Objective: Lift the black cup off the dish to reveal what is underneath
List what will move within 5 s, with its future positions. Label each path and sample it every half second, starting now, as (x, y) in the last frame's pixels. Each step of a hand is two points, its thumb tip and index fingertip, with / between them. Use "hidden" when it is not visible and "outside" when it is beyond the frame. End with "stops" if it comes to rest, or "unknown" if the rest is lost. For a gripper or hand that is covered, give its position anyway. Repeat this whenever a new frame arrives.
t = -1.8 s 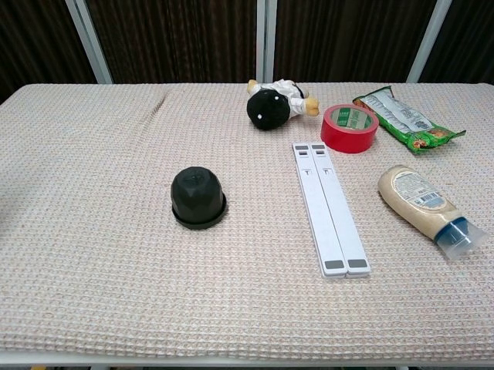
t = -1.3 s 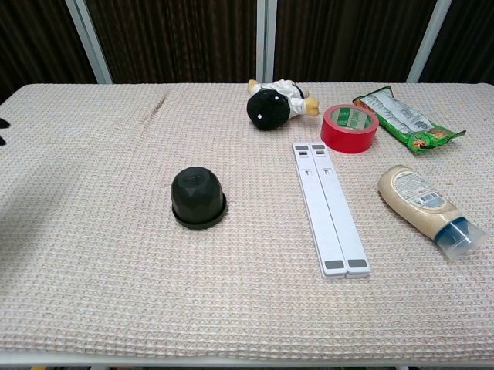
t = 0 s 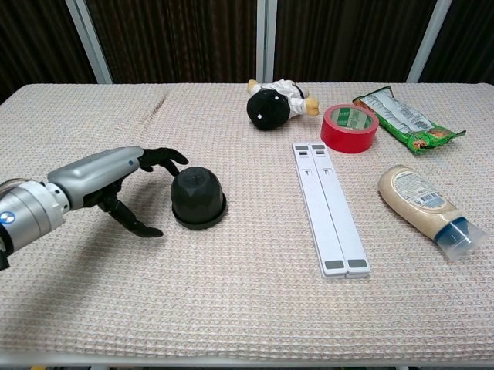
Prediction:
black faceted cup: (197, 196) (197, 196) (197, 196) (197, 196) (198, 194) (202, 187) (180, 128) (140, 83) (126, 40) (136, 61) (187, 103)
black round dish: (199, 207) (199, 207) (199, 207) (199, 206) (201, 205) (205, 199) (184, 140) (144, 98) (130, 51) (139, 73) (193, 120)
five-fingered robot hand: (161, 234)/(187, 162) (184, 233)/(208, 164) (191, 230)/(214, 165) (197, 232)/(218, 167) (198, 227)/(215, 168) (202, 220)/(215, 164) (181, 163)/(193, 106) (141, 118)/(154, 63) (126, 73)/(141, 32) (134, 95)/(151, 46) (182, 145)/(203, 72)

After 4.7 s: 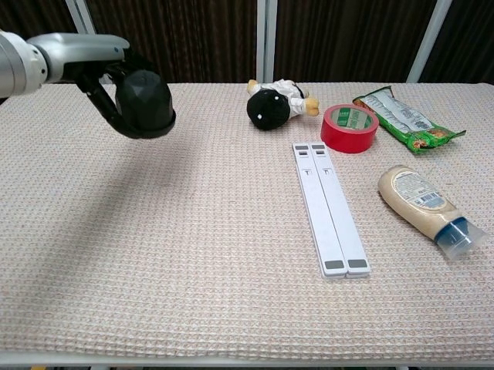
black faceted cup: (144, 101) (216, 104) (129, 67) (193, 88) (119, 61) (225, 113) (96, 49) (191, 133) (164, 159) (163, 165) (164, 172)
black round dish: (147, 116) (223, 123) (133, 81) (193, 103) (121, 75) (231, 132) (99, 63) (195, 147) (167, 170) (165, 175) (165, 183)
five-fingered robot hand: (140, 136)/(160, 76) (209, 151)/(232, 69) (126, 101)/(142, 47) (184, 129)/(212, 60) (116, 95)/(132, 41) (222, 159)/(237, 79) (94, 82)/(107, 29) (190, 174)/(206, 106) (160, 191)/(176, 137) (160, 194)/(177, 142) (163, 191)/(179, 136)

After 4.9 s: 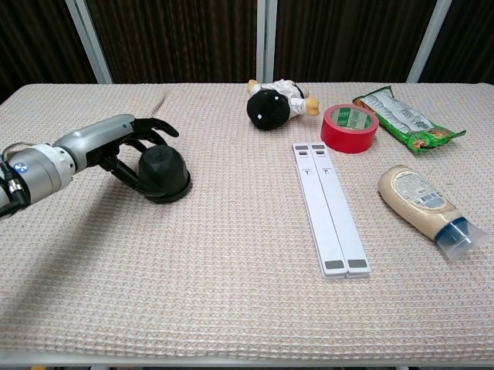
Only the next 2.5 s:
black faceted cup: (164, 172) (164, 172) (135, 147) (115, 138) (112, 147) (112, 147)
five-fingered robot hand: (162, 193)/(178, 135) (167, 182)/(183, 139) (140, 155)/(152, 113) (118, 140)/(128, 93) (84, 148)/(99, 88) (46, 157)/(65, 90)

